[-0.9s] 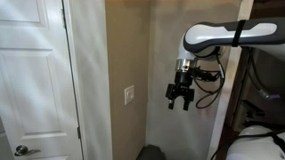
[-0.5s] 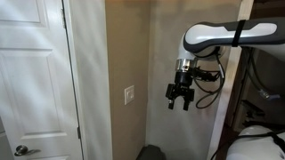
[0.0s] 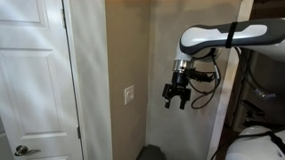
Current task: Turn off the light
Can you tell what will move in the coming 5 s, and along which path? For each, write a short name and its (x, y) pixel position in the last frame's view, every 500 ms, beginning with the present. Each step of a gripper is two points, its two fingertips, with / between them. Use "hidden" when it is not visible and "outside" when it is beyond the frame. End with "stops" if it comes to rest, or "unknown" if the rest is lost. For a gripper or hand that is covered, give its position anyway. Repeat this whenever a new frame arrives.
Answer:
gripper: (182, 109)/(168, 108) (164, 102)/(152, 101) (153, 98)/(142, 98) (151, 94)/(140, 96) (148, 93)/(140, 94) (141, 93)/(138, 94) (137, 95)/(137, 95) (133, 98)/(133, 98) (133, 98)/(132, 98) (134, 99)/(134, 99) (139, 100)/(139, 100)

